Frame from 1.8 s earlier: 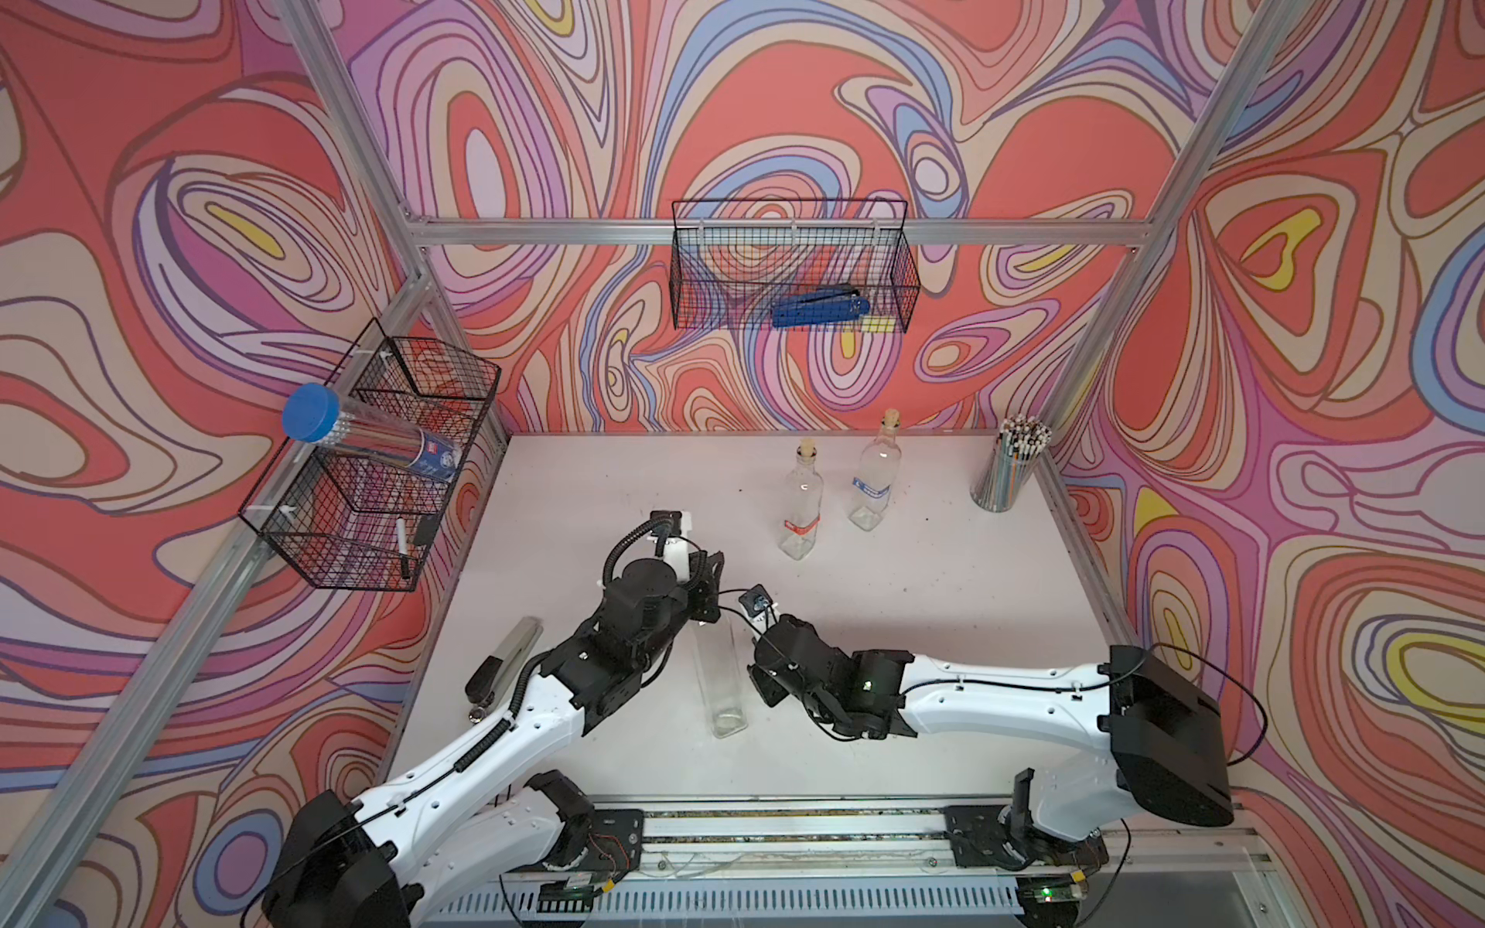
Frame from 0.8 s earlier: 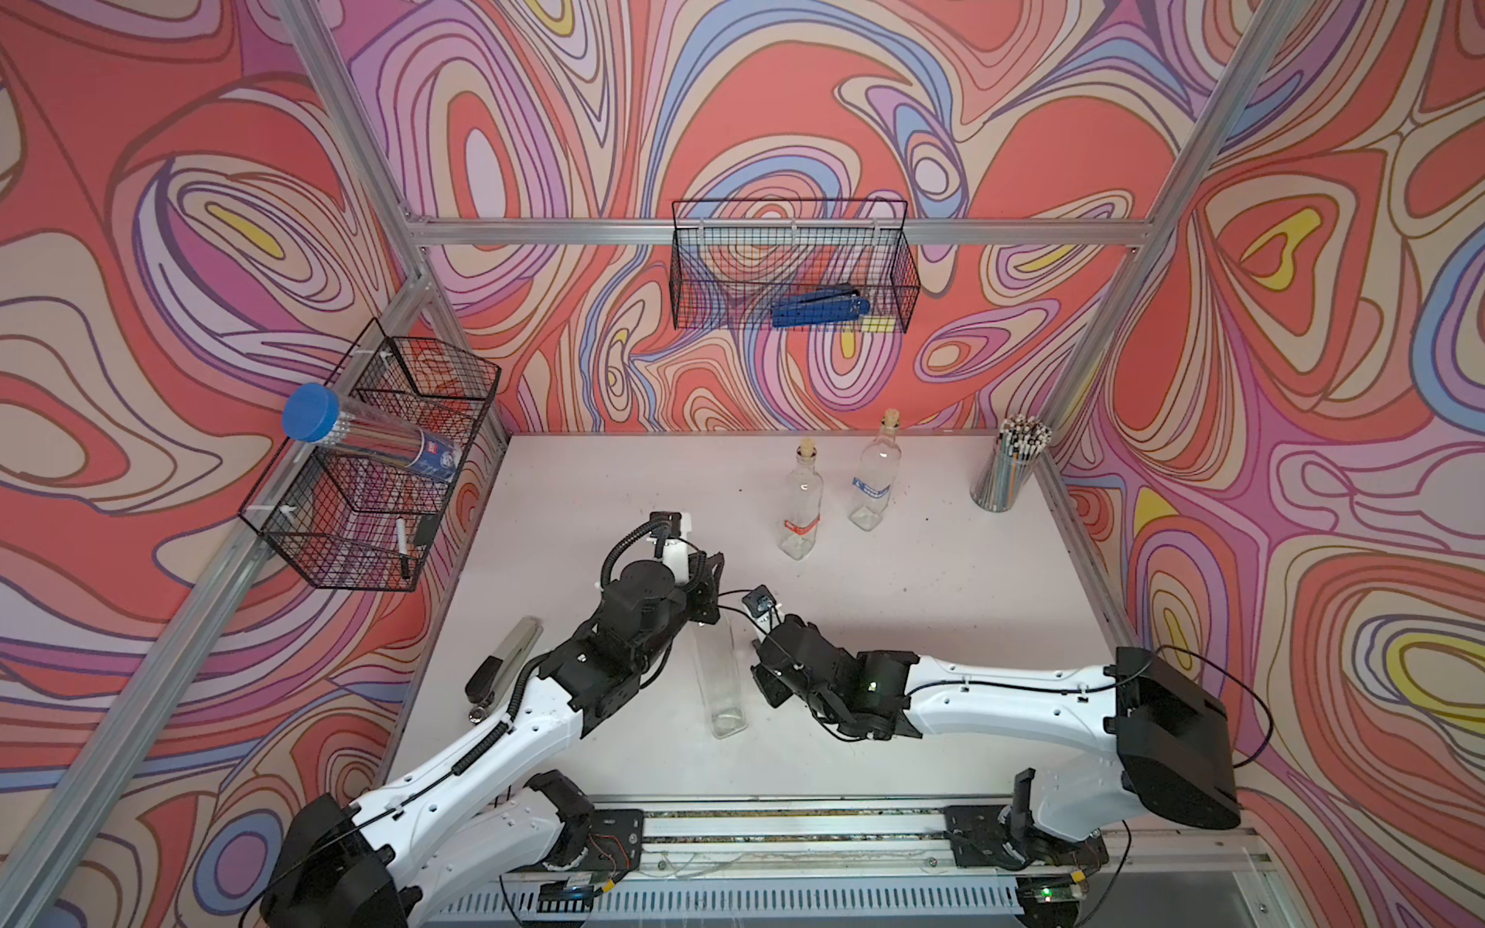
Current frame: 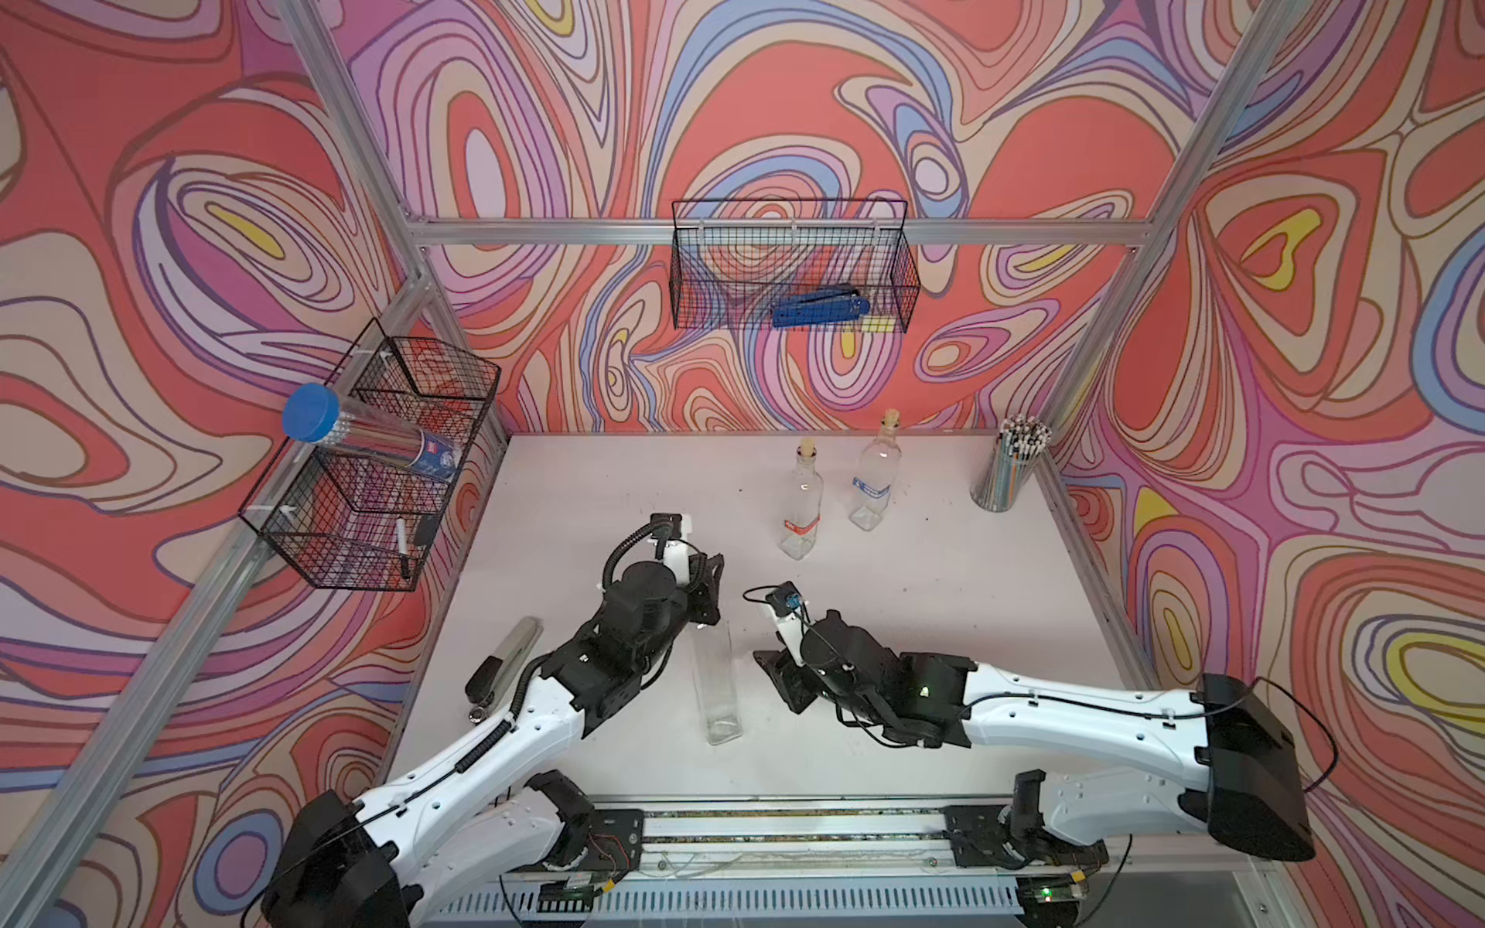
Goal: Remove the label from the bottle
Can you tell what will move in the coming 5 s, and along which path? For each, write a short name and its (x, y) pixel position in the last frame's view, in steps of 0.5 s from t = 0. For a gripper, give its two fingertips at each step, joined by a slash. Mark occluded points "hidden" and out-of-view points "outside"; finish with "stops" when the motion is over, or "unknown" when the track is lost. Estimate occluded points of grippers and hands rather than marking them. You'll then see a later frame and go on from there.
clear bottle with black cap: (715, 668) (715, 668) (722, 652) (726, 643) (732, 632) (738, 622) (745, 616) (748, 612) (741, 619) (732, 638) (726, 647)
small red and white label: (731, 647) (731, 647) (745, 636) (752, 631) (756, 628) (763, 625) (768, 619) (762, 615) (755, 620) (743, 635) (738, 644)
robot's left gripper: (706, 557)/(723, 559) (703, 557)/(719, 559) (695, 546)/(709, 547) (696, 540)/(710, 541) (702, 525)/(713, 527) (705, 518)/(715, 519) (704, 521)/(729, 519) (713, 527)/(734, 522) (715, 525)/(727, 521) (703, 546)/(717, 543) (705, 552)/(721, 551)
robot's right gripper: (755, 656)/(779, 637) (752, 696)/(791, 653) (753, 699)/(784, 656) (744, 695)/(771, 652) (741, 695)/(758, 660) (746, 694)/(759, 663) (762, 676)/(781, 648) (764, 672)/(786, 641) (760, 666)/(783, 636) (747, 677)/(787, 629) (748, 681)/(778, 644)

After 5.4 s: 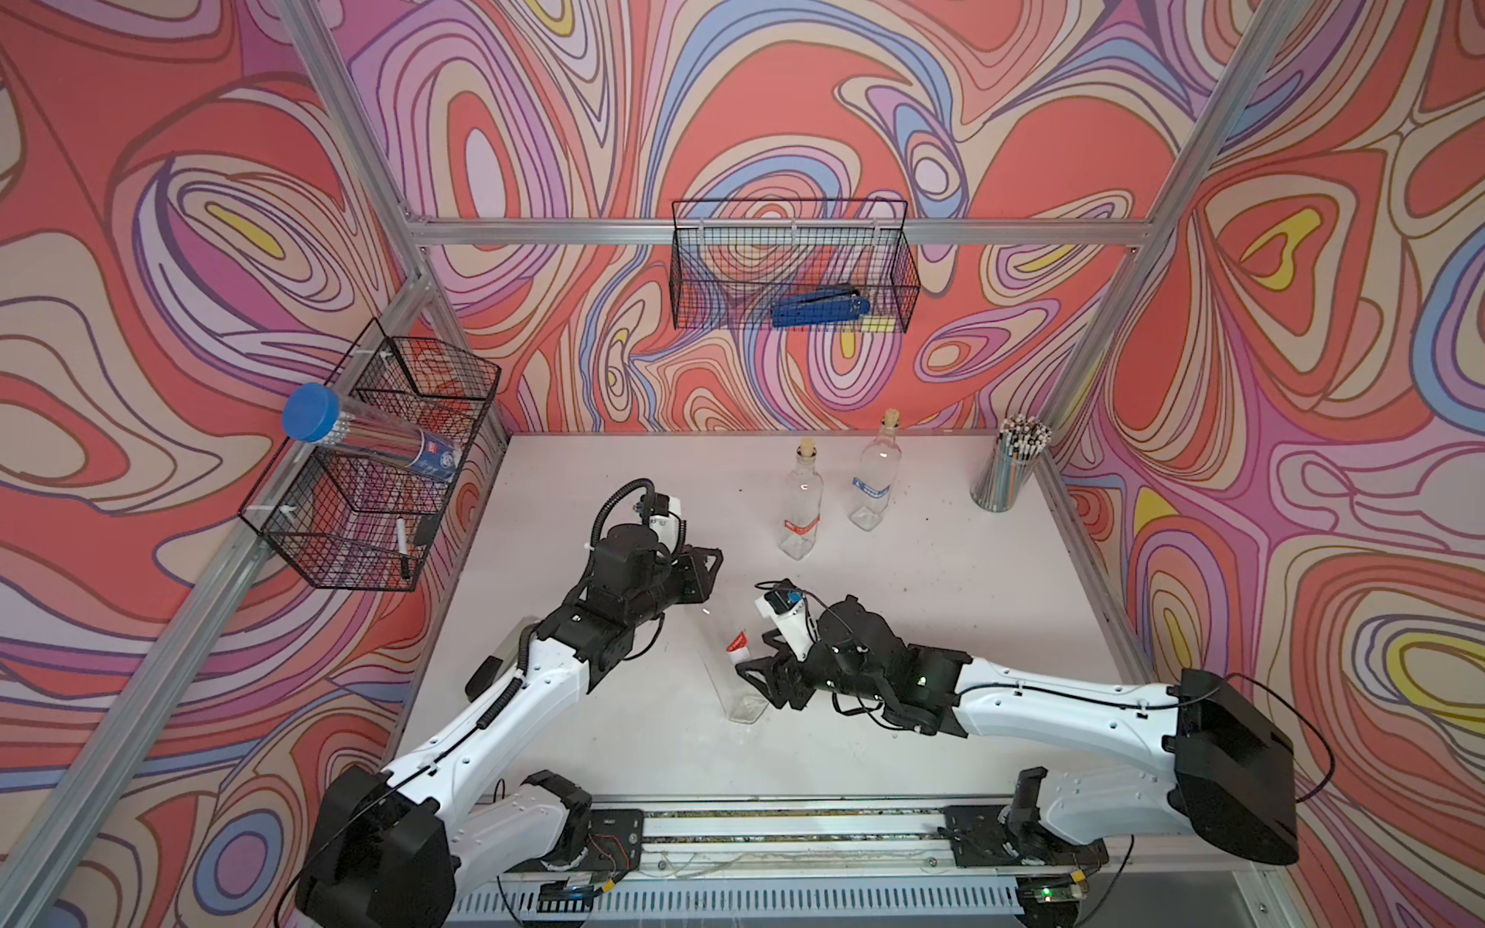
robot's right gripper: (737, 669)/(763, 640) (726, 665)/(745, 643) (728, 666)/(742, 650) (728, 668)/(742, 652) (734, 667)/(740, 660) (739, 663)/(740, 662) (745, 657)/(746, 656) (750, 654)/(751, 653) stops

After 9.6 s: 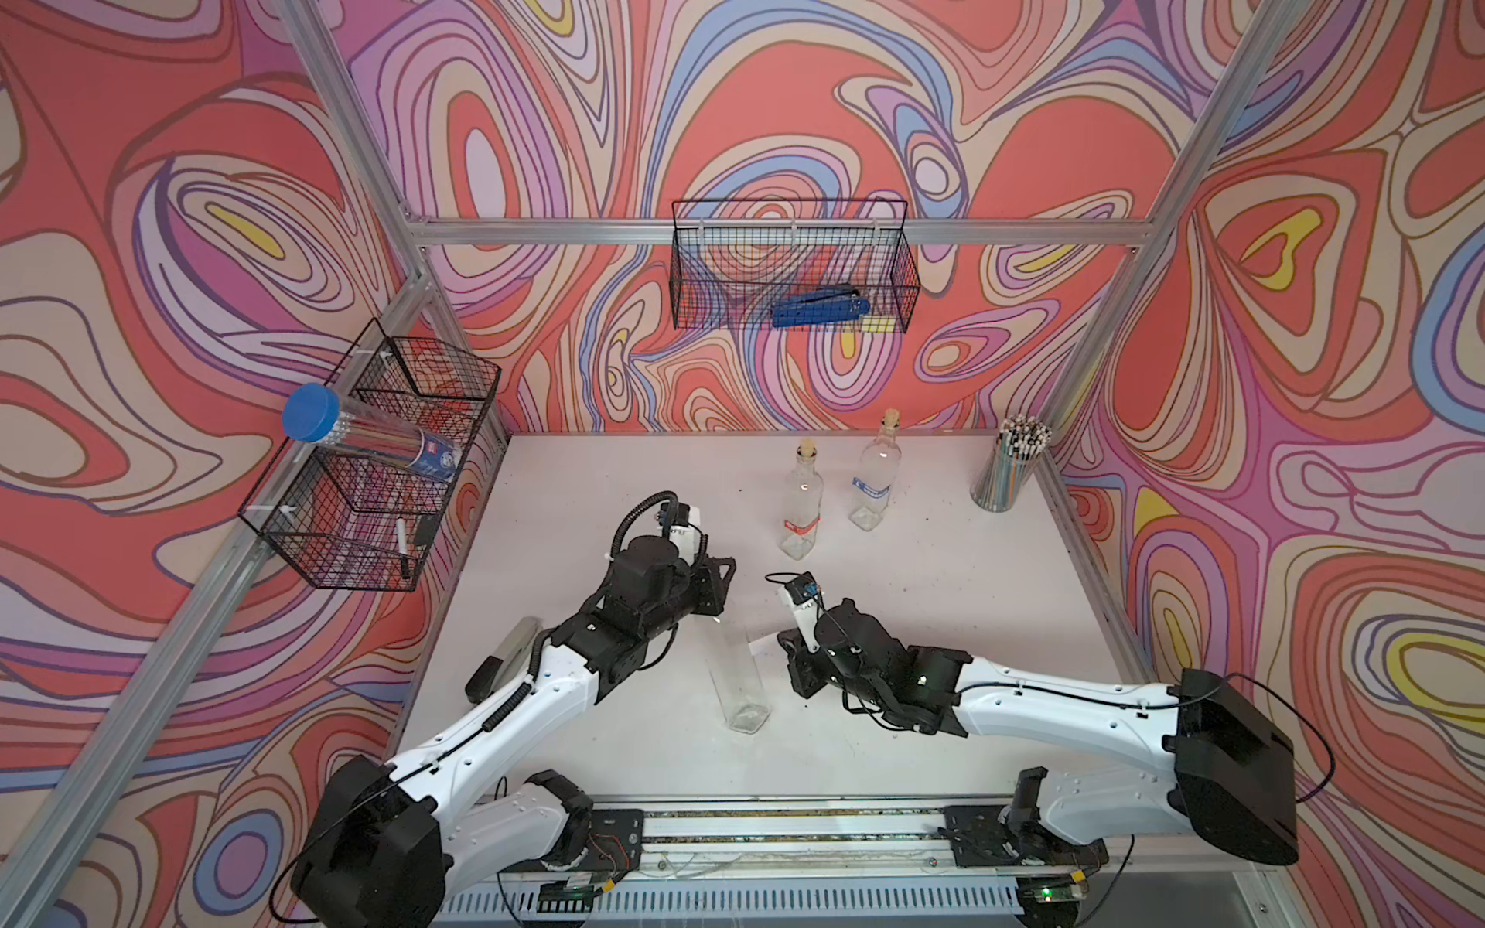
clear bottle with black cap: (733, 661) (733, 661) (733, 661) (732, 663) (726, 668) (722, 668) (705, 617) (690, 571) (676, 520) (670, 496) (668, 492)
small red and white label: (763, 645) (765, 645) (766, 645) (770, 641) (789, 624) (791, 626) (791, 626) (778, 626) (755, 614) (749, 605) (752, 599)
robot's left gripper: (718, 562)/(734, 563) (718, 562)/(734, 563) (718, 562)/(734, 563) (717, 563)/(734, 563) (715, 565)/(731, 566) (711, 565)/(728, 566) (699, 525)/(717, 527) (683, 485)/(701, 487) (661, 434)/(680, 435) (652, 412)/(669, 413) (651, 417)/(669, 417)
robot's right gripper: (780, 638)/(782, 637) (781, 638)/(782, 637) (781, 637)/(783, 636) (783, 637)/(784, 636) (793, 636)/(794, 635) (793, 636)/(795, 635) (793, 638)/(794, 637) (779, 639)/(780, 638) (752, 622)/(754, 621) (751, 610)/(753, 609) (753, 608)/(754, 607)

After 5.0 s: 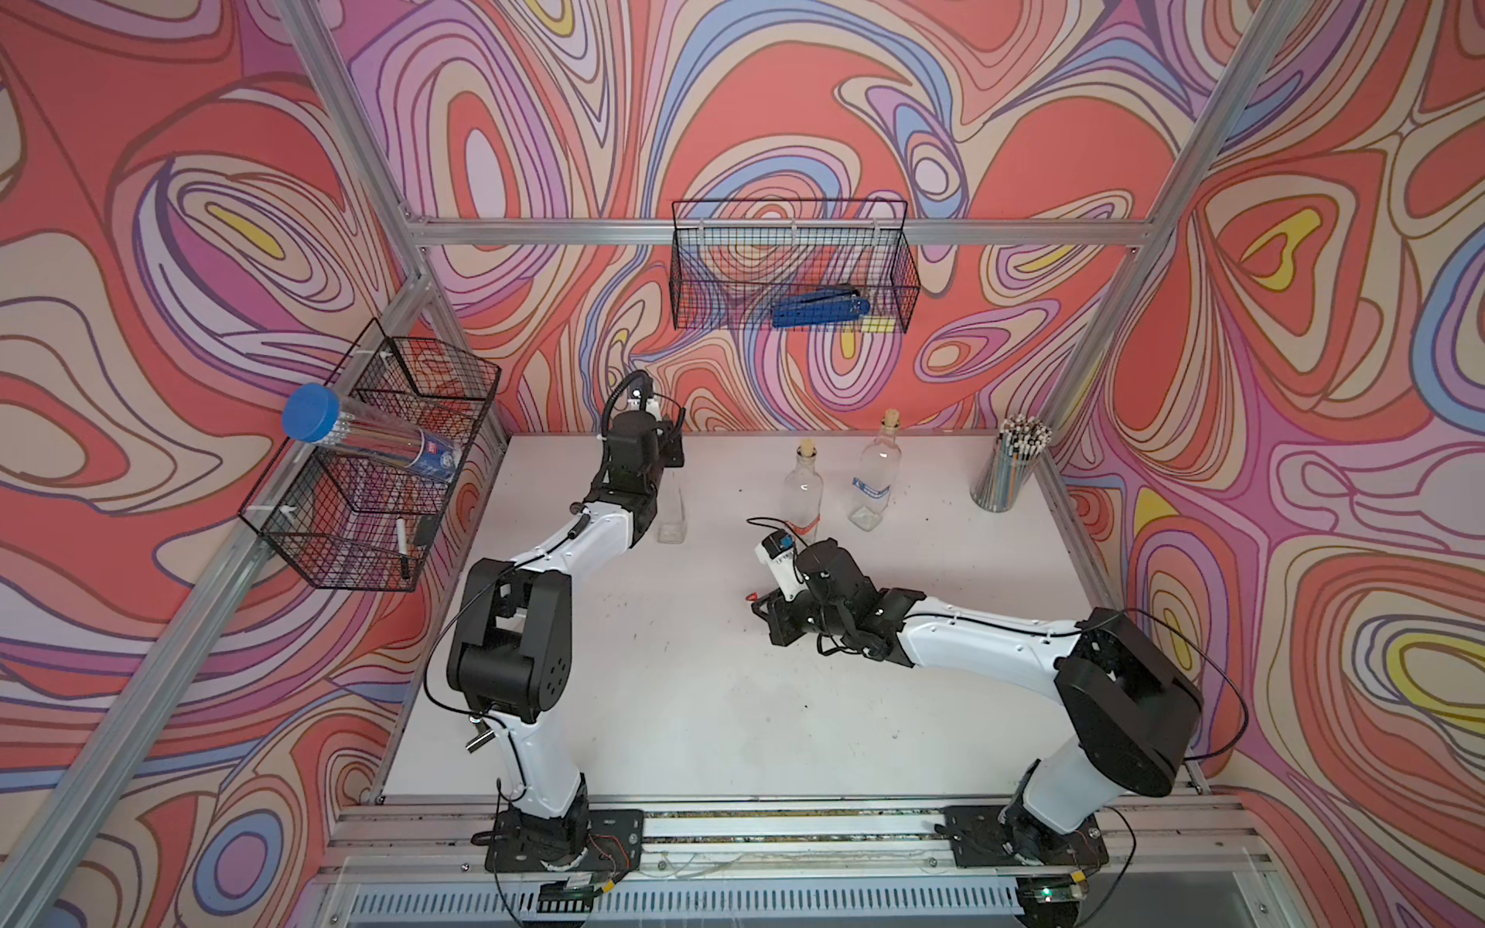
robot's left gripper: (651, 417)/(669, 417) (647, 422)/(669, 422) (642, 425)/(674, 425) (637, 424)/(675, 423) (633, 424)/(675, 422) (620, 415)/(668, 414) (583, 416)/(636, 410) (634, 477)/(684, 478) (686, 560)/(729, 563) (692, 614)/(733, 616) (689, 632)/(728, 632)

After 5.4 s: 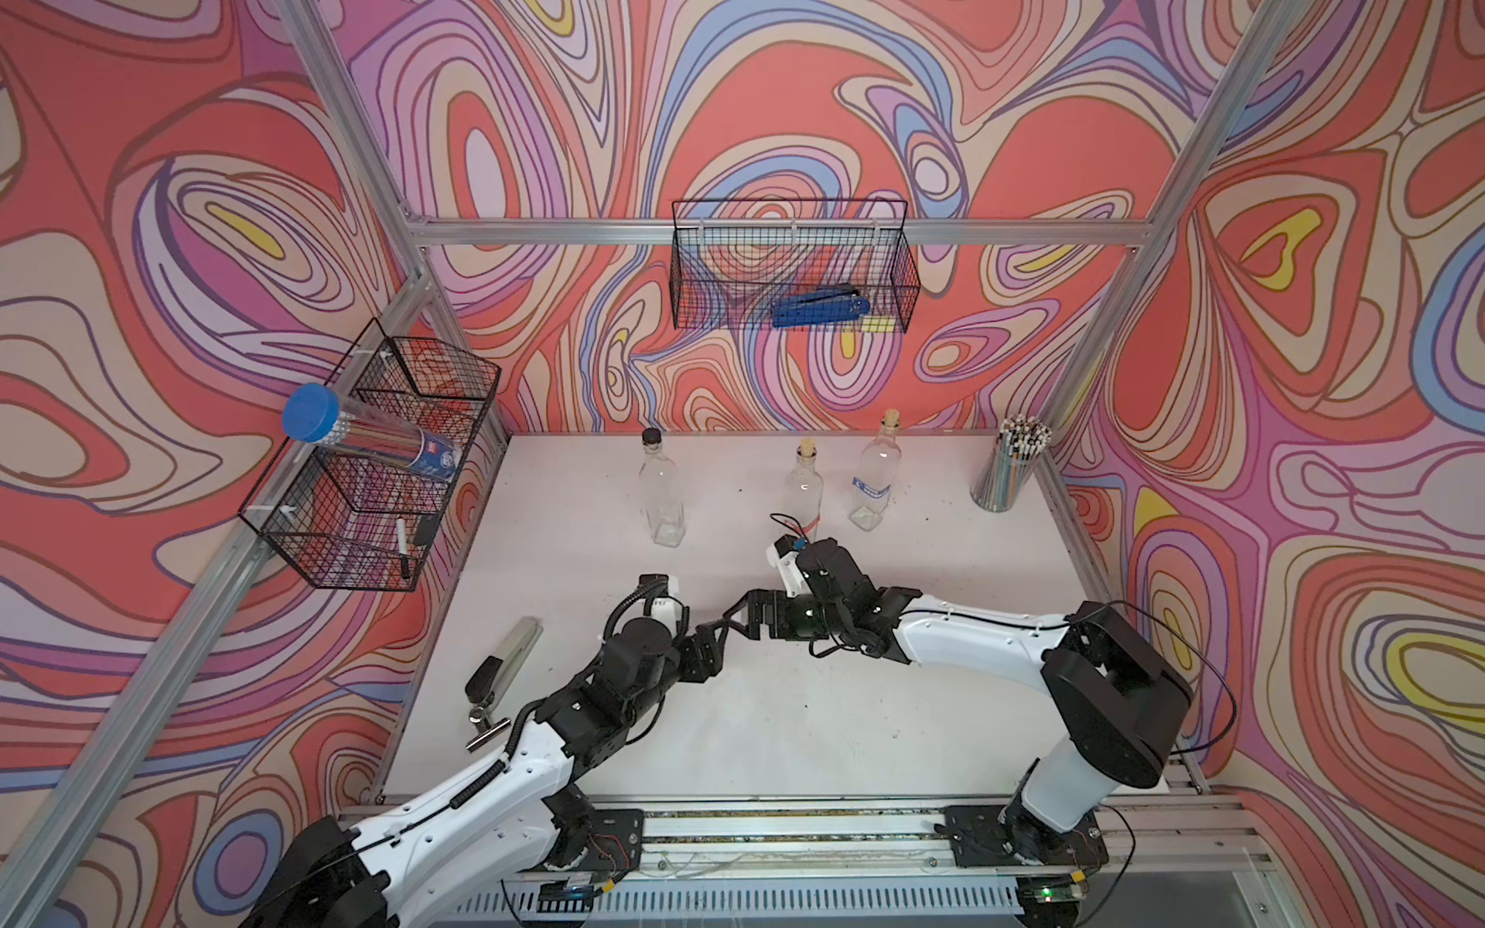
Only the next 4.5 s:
robot's left gripper: (688, 623)/(727, 623) (691, 626)/(730, 626) (694, 625)/(732, 624) (678, 620)/(720, 619) (677, 594)/(733, 596) (690, 563)/(749, 566) (694, 548)/(754, 548) (689, 557)/(748, 558) (699, 567)/(756, 571) (702, 570)/(760, 573)
robot's right gripper: (725, 618)/(765, 621) (719, 614)/(757, 619) (718, 614)/(755, 620) (736, 615)/(778, 611) (781, 593)/(831, 577) (786, 503)/(838, 493) (785, 455)/(837, 445) (774, 449)/(823, 440) (775, 459)/(817, 451) (788, 462)/(806, 457)

